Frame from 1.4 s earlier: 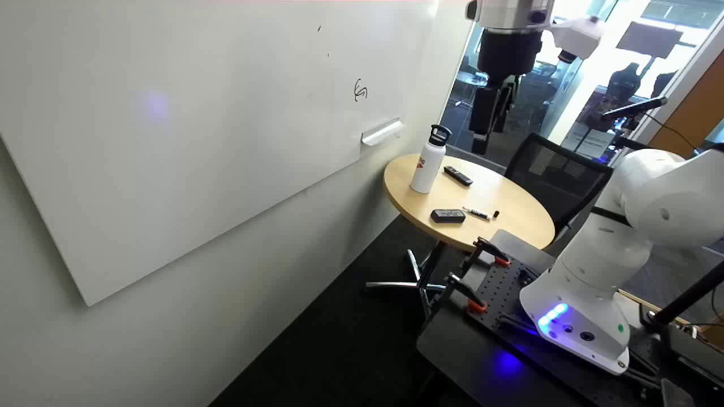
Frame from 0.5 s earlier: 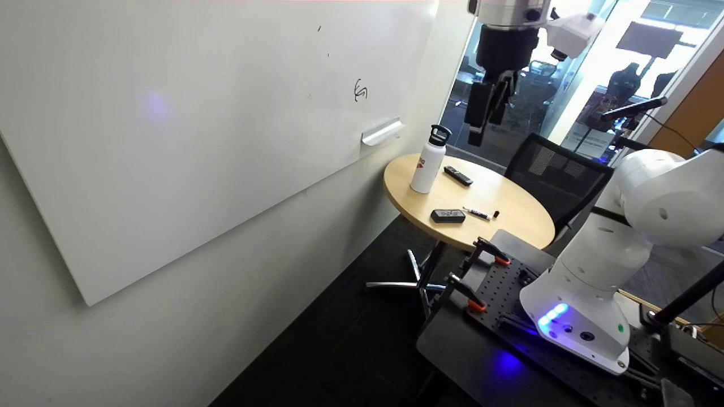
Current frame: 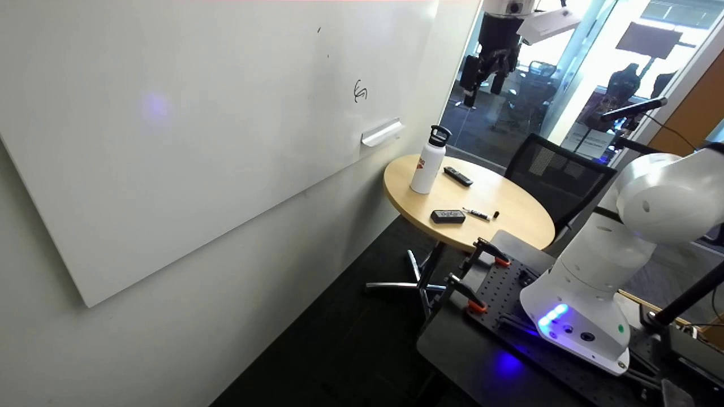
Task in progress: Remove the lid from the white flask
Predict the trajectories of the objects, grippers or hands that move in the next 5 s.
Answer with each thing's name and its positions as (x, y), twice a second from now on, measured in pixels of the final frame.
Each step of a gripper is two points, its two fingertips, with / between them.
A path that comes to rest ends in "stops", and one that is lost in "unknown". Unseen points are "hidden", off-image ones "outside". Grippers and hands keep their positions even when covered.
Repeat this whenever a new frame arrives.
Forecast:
gripper: (492, 92)/(468, 103) (488, 91)/(466, 100) (489, 89)/(468, 98) (485, 94)/(470, 99) (482, 96)/(468, 100) (466, 98)/(451, 104) (451, 113)/(437, 119) (450, 111)/(436, 117) (457, 115)/(444, 121) (448, 121)/(438, 125) (442, 125)/(433, 129)

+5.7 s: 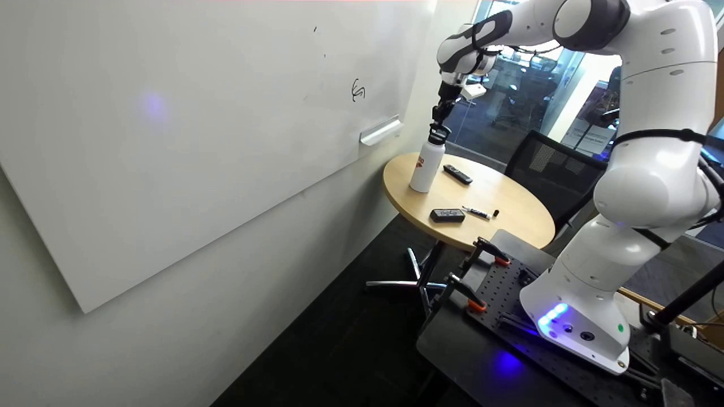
black flask lid: (439, 135) (443, 129) (449, 123) (473, 124) (479, 134) (477, 147) (474, 164) (471, 184) (468, 194) stops
gripper: (438, 128)/(435, 129) (442, 122)/(439, 124) (448, 117)/(445, 119) (473, 113)/(470, 114) (476, 141)/(473, 141) (475, 143)/(472, 144) (477, 158)/(475, 159) (472, 180)/(470, 182) (468, 186)/(466, 188) (473, 178)/(469, 185) (484, 161)/(481, 169)

